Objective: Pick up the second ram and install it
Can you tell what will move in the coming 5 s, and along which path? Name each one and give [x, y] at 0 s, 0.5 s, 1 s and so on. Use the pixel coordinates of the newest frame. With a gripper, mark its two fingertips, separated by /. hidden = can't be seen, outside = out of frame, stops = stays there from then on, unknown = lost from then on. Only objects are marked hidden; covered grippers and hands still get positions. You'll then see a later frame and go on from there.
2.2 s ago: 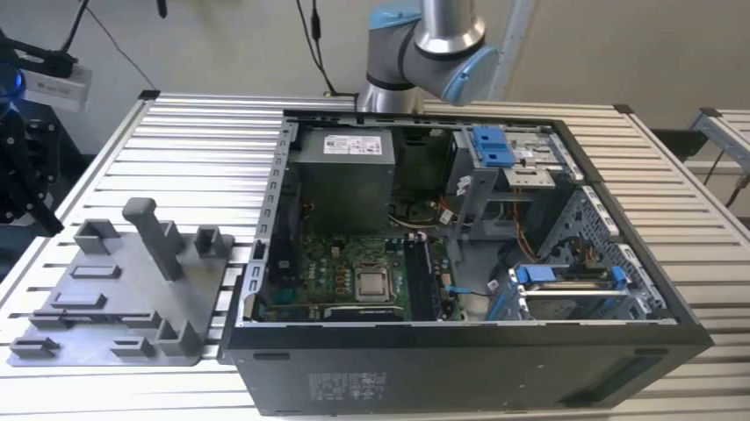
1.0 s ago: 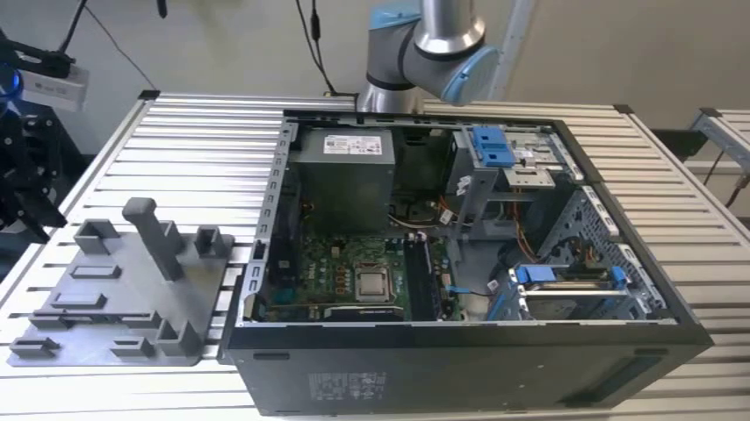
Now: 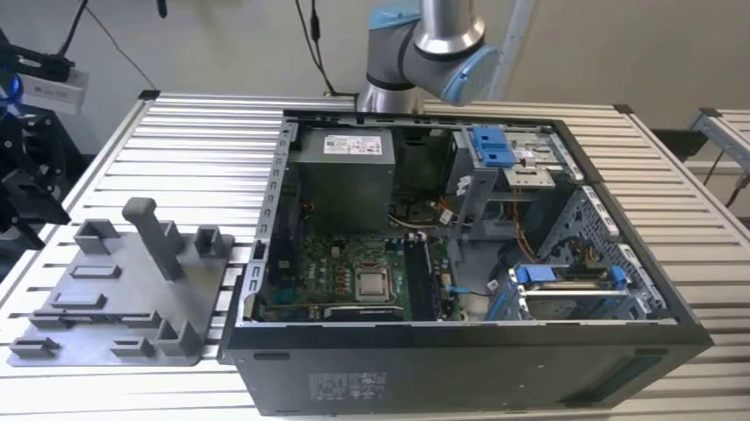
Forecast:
gripper: [60, 229]/[38, 254] [63, 235]/[42, 259] [68, 240]/[47, 265] [71, 245]/[52, 269] [75, 249]/[56, 274] [76, 258]/[58, 283] [76, 267]/[59, 292] [78, 272]/[61, 298] [80, 276]/[65, 302] [82, 280]/[67, 306] [84, 284]/[70, 310]

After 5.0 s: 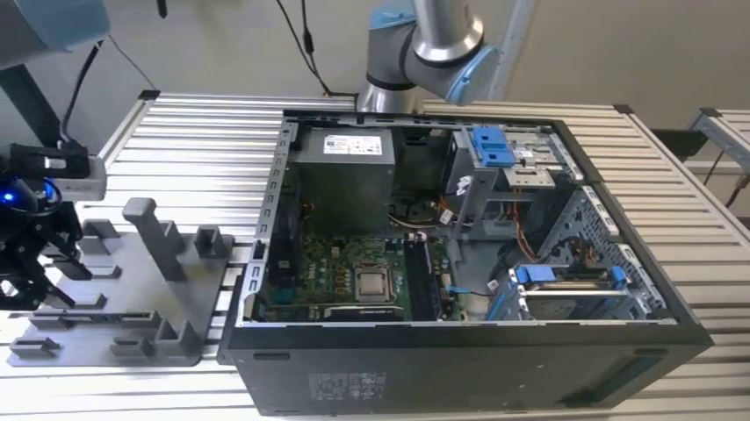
gripper: [84, 284]/[70, 310] [87, 288]/[74, 314] [90, 292]/[78, 318] [91, 292]/[78, 318] [88, 294]/[75, 320] [87, 295]/[74, 321] [89, 297]/[77, 323] [93, 301]/[81, 327] [96, 305]/[85, 330] [99, 308]/[89, 334] [101, 309]/[91, 335]

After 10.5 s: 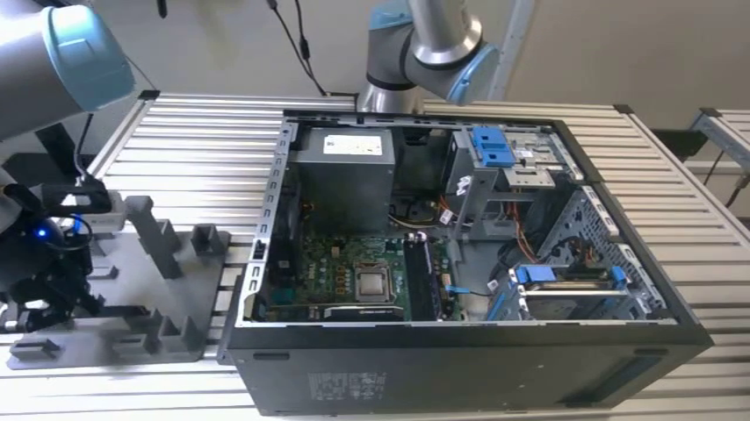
RAM stick: [87, 311] [77, 301] [70, 291] [65, 285] [61, 282] [56, 276] [51, 270] [44, 263] [37, 256] [31, 248] [21, 238]
gripper: [95, 317]/[94, 320] [86, 308]/[85, 311] [76, 298]/[74, 301] [67, 289]/[65, 292] [66, 287]/[64, 290] [64, 285]/[63, 288] [56, 277]/[55, 280] [48, 269]/[46, 272] [42, 263]/[40, 266] [35, 255]/[33, 259] [27, 247]/[25, 250]

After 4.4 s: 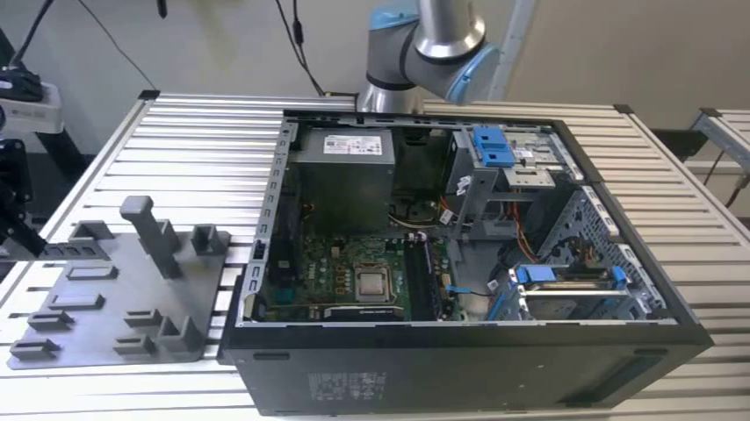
RAM stick: [33, 250] [23, 240] [14, 230] [4, 219] [0, 204] [0, 191] [0, 190] [2, 189] [5, 189] [9, 189] [15, 189]
gripper: [36, 257]/[35, 260] [28, 249]/[26, 252] [18, 238]/[16, 241] [4, 224]/[2, 228] outside outside outside outside outside [5, 194]/[2, 197] [11, 194]/[9, 197]

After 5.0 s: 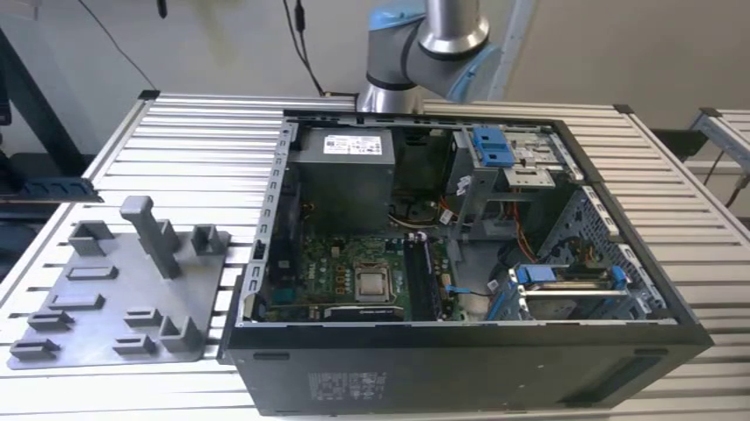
RAM stick: [15, 189] [24, 189] [33, 189] [43, 189] [58, 189] [73, 189] [88, 189] [103, 189] [117, 189] [131, 189] [145, 189]
gripper: [11, 194]/[9, 197] [20, 193]/[18, 197] [28, 193]/[25, 197] [38, 193]/[36, 196] [61, 193]/[58, 196] [78, 192]/[76, 196] [91, 192]/[90, 195] [104, 192]/[102, 195] [116, 192]/[115, 195] [130, 191]/[128, 195] [144, 191]/[143, 194]

